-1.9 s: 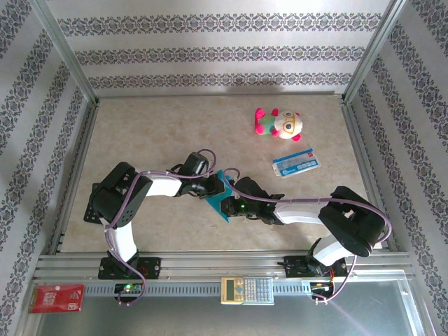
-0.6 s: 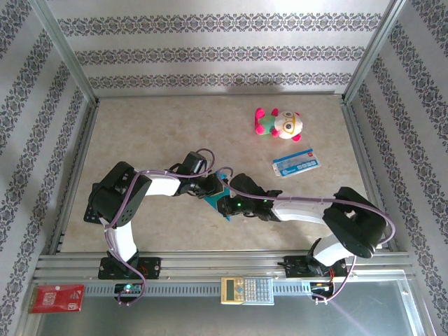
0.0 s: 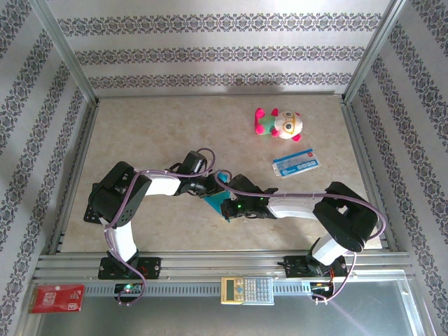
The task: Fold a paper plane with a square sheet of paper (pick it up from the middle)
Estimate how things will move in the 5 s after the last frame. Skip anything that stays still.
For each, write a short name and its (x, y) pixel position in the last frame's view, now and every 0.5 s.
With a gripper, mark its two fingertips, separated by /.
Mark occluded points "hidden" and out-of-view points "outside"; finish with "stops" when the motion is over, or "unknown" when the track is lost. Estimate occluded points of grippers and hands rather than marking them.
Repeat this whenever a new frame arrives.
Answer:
robot's left gripper: (222, 191)/(225, 189) (222, 191)/(222, 191) (222, 192)/(222, 191) (222, 191)/(222, 191) (222, 191)/(222, 191) (221, 190)/(223, 189) (222, 197)/(222, 197) (225, 202)/(225, 201) (226, 202)/(226, 202) (227, 198)/(227, 198) (227, 182)/(228, 182)
robot's right gripper: (223, 211)/(223, 211) (224, 213)/(224, 213) (227, 223)/(227, 223) (225, 210)/(225, 210) stops

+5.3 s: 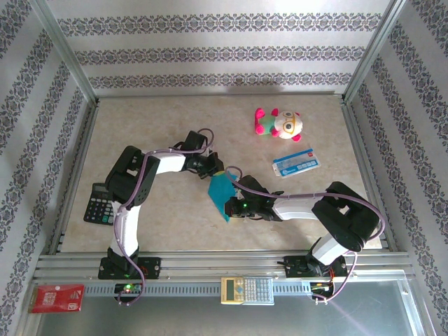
blue folded paper: (222, 195) (222, 199) (222, 199) (222, 198) (231, 186) (263, 148) (241, 181) (235, 188) (234, 187) (227, 187) (228, 188)
robot's left gripper: (224, 171)/(224, 171) (212, 169)/(215, 167) (218, 190)/(220, 189) (218, 190)/(220, 188) (209, 180)/(211, 179) (184, 163)/(187, 160) (176, 171)/(180, 168) (219, 192)/(219, 191) (233, 186)/(233, 186) (224, 191)/(225, 191) (224, 193)/(225, 192)
robot's right gripper: (226, 211)/(226, 211) (229, 216)/(230, 216) (232, 209)/(238, 209) (228, 206)/(233, 206) (233, 199)/(233, 199) (258, 165)/(258, 165) (225, 195)/(229, 193) (243, 195)/(244, 195) (232, 201)/(232, 201) (247, 184)/(252, 186) (240, 191)/(247, 195)

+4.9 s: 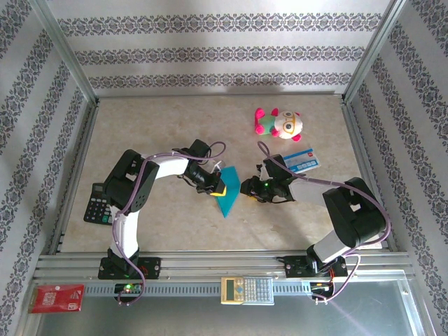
blue folded paper: (227, 188) (228, 188) (228, 190) (228, 190) (228, 191) (228, 193) (229, 194) (230, 194) (232, 194) (234, 198) (236, 203)
robot's left gripper: (224, 195)/(225, 194) (225, 193)/(226, 193) (222, 200)/(222, 200) (221, 201)/(221, 201) (221, 201)/(221, 201) (221, 201)/(228, 205) (219, 203)/(228, 211) (220, 203)/(224, 206) (222, 204)/(223, 204) (224, 210)/(225, 210) (227, 214)/(227, 214)
robot's right gripper: (241, 192)/(247, 195) (243, 187)/(249, 190) (237, 183)/(245, 187) (236, 185)/(243, 189) (239, 190)/(239, 191) (238, 193)/(238, 193) (235, 193)/(235, 193) (234, 193)/(234, 193) (235, 193)/(237, 195) (249, 176)/(254, 181) (235, 171)/(242, 174)

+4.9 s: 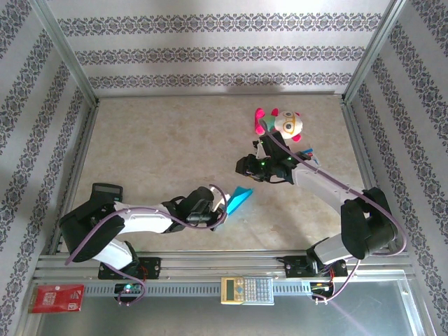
robot's left gripper: (226, 215)/(226, 215) (230, 212)/(230, 212) (231, 210)/(231, 210) stops
robot's right gripper: (237, 171)/(243, 174) (237, 177)/(244, 179) (241, 188)/(247, 189) (234, 196)/(239, 196) (231, 194)/(235, 194) (233, 194)/(237, 194) (234, 194)/(238, 194) (232, 191)/(237, 190) (233, 190)/(238, 190) (237, 192)/(241, 192) (238, 193)/(242, 193)

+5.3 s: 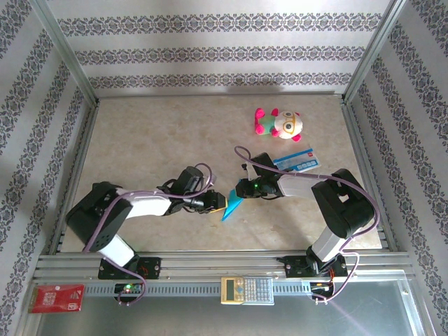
robot's left gripper: (223, 207)/(227, 206) (236, 205)/(237, 204) (234, 210)/(234, 210) (231, 211)/(231, 211) (231, 211)/(231, 211) (231, 212)/(231, 212) (231, 212)/(231, 212) (231, 212)/(231, 212) (231, 212)/(231, 212) (231, 212)/(231, 212) (226, 216)/(226, 216)
robot's right gripper: (238, 193)/(242, 193) (238, 193)/(241, 192) (238, 192)/(241, 192) (238, 192)/(241, 192) (234, 193)/(238, 194) (232, 201)/(235, 202) (238, 196)/(240, 197) (252, 183)/(254, 184) (239, 180)/(241, 181) (238, 192)/(239, 193) (238, 193)/(238, 193)

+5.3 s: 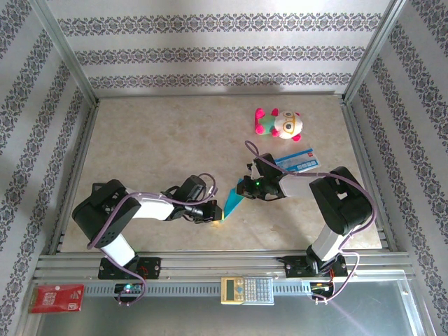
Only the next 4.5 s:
blue folded paper: (235, 197) (235, 197) (235, 197) (236, 196) (236, 197) (237, 197) (237, 197) (237, 197) (233, 198) (223, 196)
robot's left gripper: (222, 219)/(223, 219) (218, 225)/(218, 225) (227, 218)/(227, 218) (227, 218)/(227, 218) (227, 218)/(228, 218) (226, 203)/(231, 203) (197, 190)/(204, 187) (197, 195)/(203, 191) (197, 197)/(204, 193) (193, 191)/(200, 187)
robot's right gripper: (238, 193)/(238, 193) (238, 192)/(238, 192) (237, 191)/(238, 192) (234, 190)/(236, 191) (243, 191)/(245, 192) (256, 172)/(261, 173) (230, 190)/(249, 191) (233, 189)/(249, 189) (246, 190)/(250, 190) (227, 182)/(227, 182)

